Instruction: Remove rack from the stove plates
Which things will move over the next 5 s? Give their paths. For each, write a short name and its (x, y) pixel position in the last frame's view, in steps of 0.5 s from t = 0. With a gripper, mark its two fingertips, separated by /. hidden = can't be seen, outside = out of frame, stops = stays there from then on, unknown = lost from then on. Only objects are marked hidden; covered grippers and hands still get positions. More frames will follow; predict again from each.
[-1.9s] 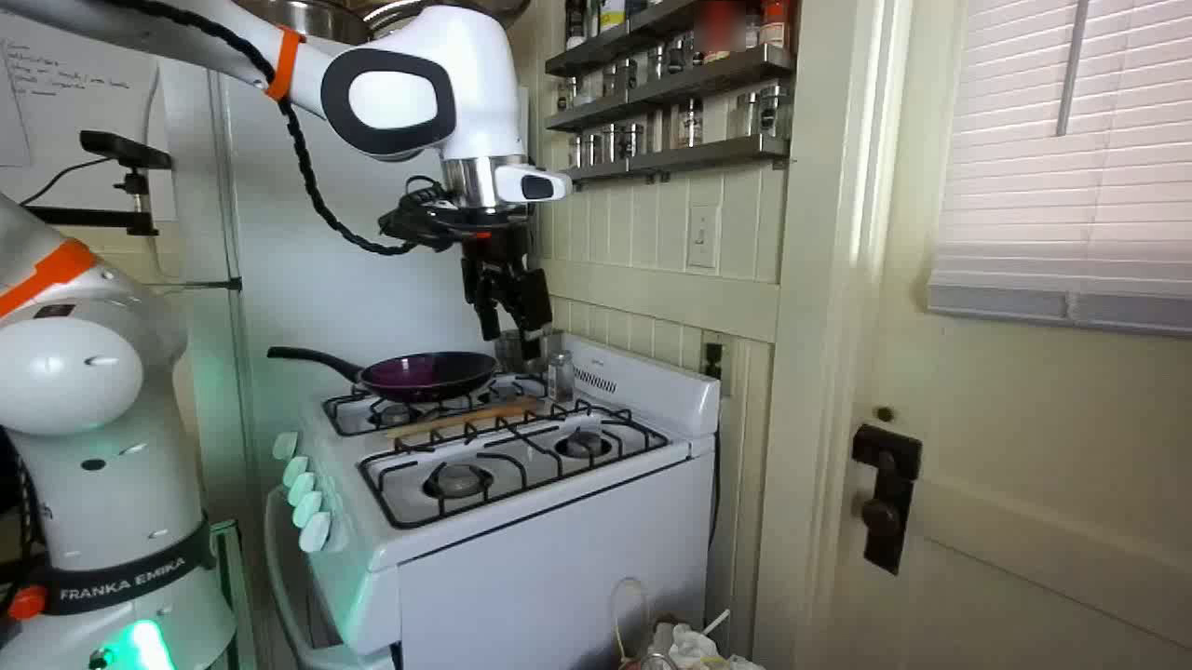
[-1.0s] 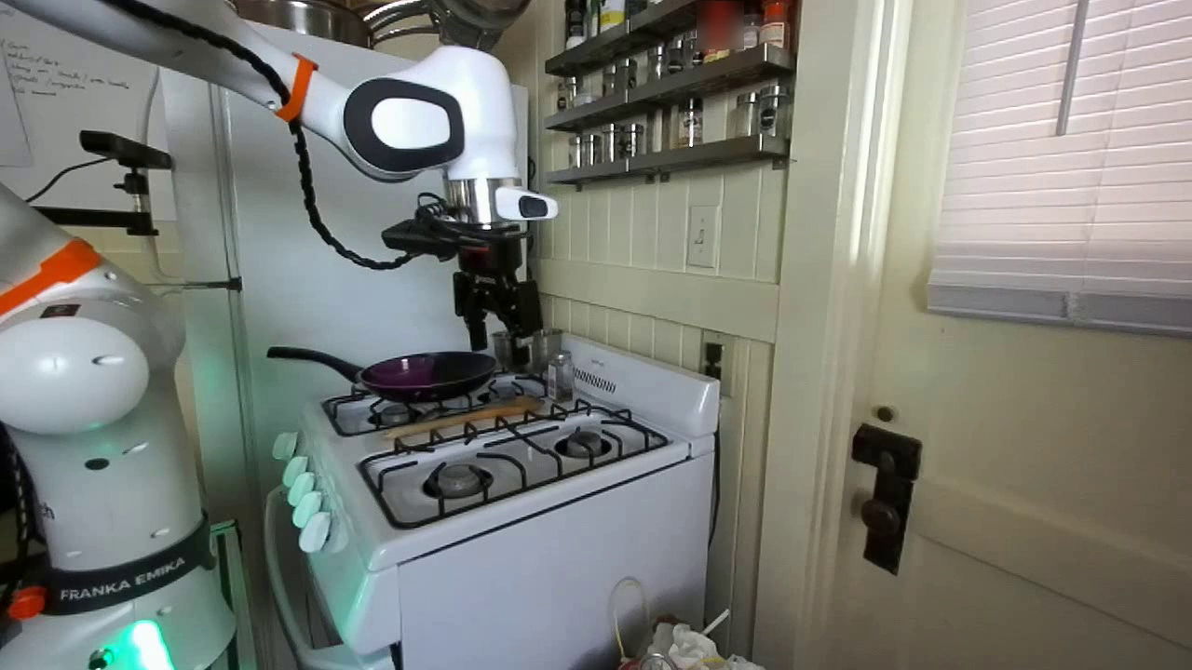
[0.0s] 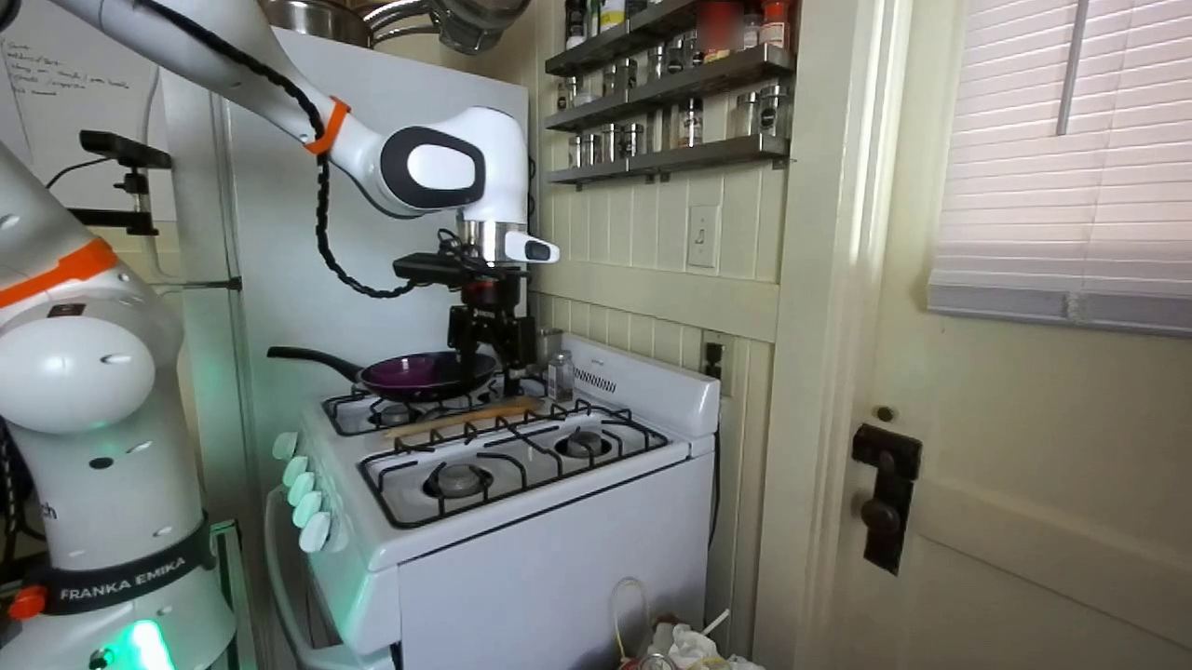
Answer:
gripper: (511, 395)/(470, 382) (522, 412)/(478, 399) (537, 428)/(490, 419) (544, 431)/(496, 422) (549, 433)/(497, 425) (546, 442)/(497, 435) (544, 453)/(498, 442) (536, 458)/(506, 450) (528, 458)/(514, 455) (519, 458)/(519, 458) (520, 446)/(520, 446)

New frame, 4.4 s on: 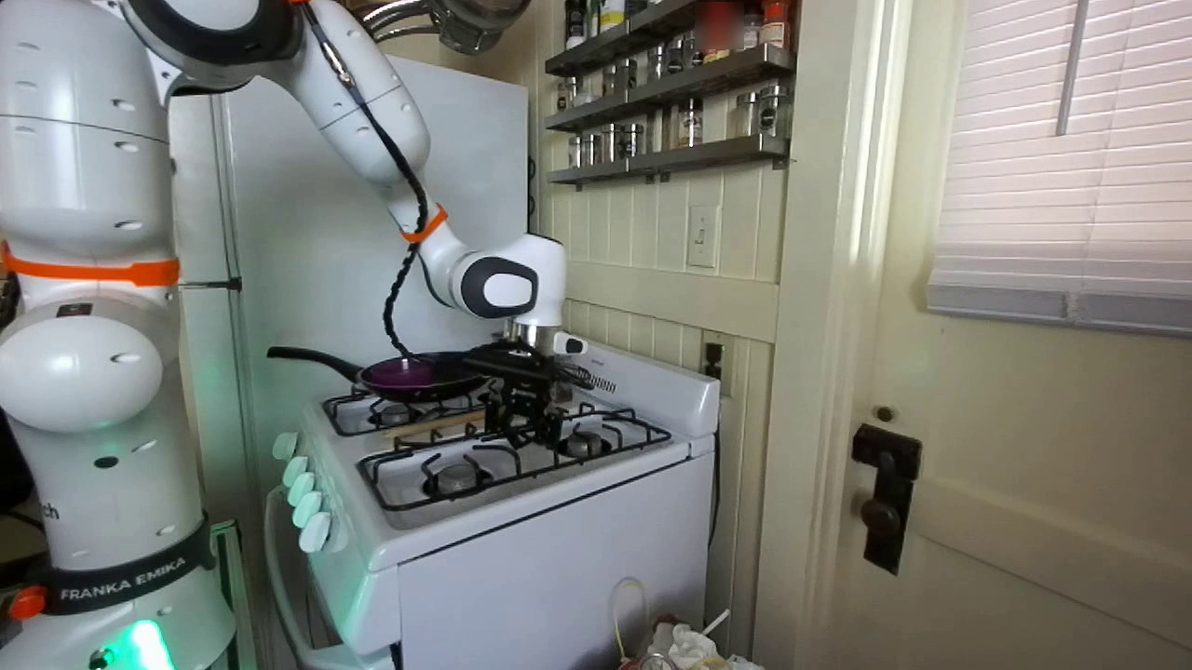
black metal stove rack: (509, 447) (510, 436) (511, 425) (512, 413) (510, 383) (509, 354) (509, 346) (509, 346) (502, 331) (493, 313) (490, 303)
gripper: (519, 458)/(519, 458) (520, 449)/(520, 449) (519, 438)/(519, 438) (522, 429)/(522, 429) (530, 394)/(530, 394) (516, 364)/(516, 364) (514, 360)/(514, 360) (514, 360)/(514, 360) (501, 355)/(501, 355) (491, 322)/(491, 322) (499, 314)/(499, 314)

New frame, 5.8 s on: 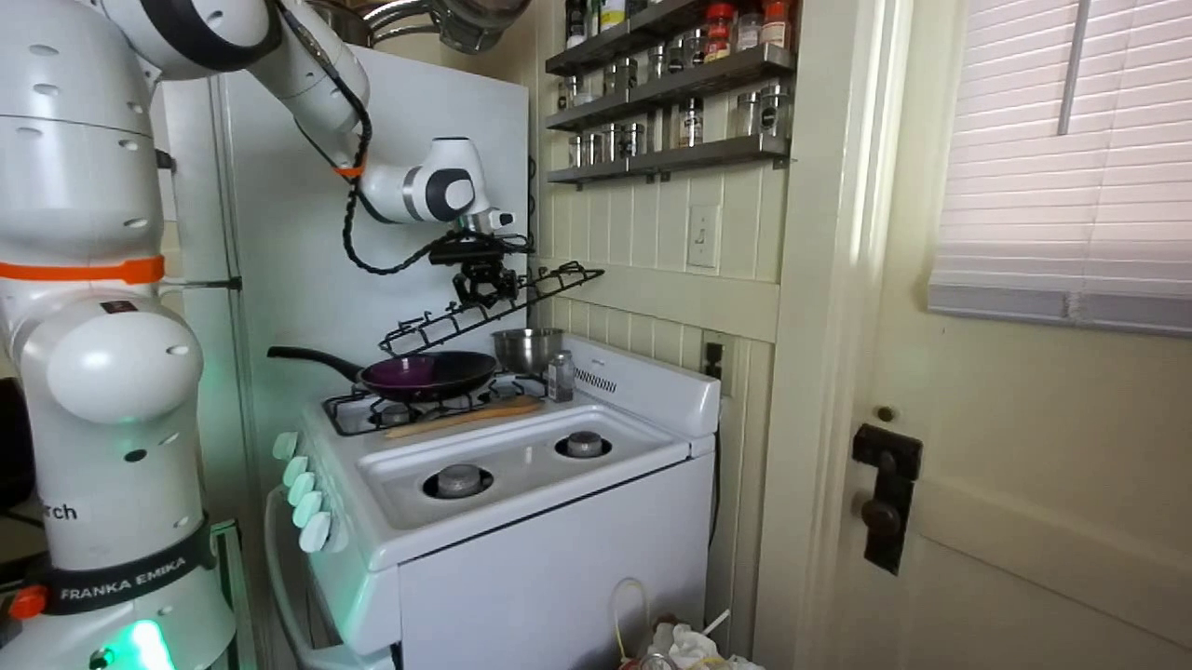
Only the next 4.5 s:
black metal stove rack: (490, 309) (487, 315) (483, 326) (480, 337) (478, 344) (477, 347) stops
gripper: (493, 314)/(493, 314) (488, 319)/(488, 319) (481, 328)/(481, 328) (479, 344)/(479, 344) (475, 347)/(475, 347) (476, 349)/(476, 349) (481, 352)/(474, 351) (492, 344)/(469, 340) (496, 331)/(465, 326) (503, 326)/(468, 323)

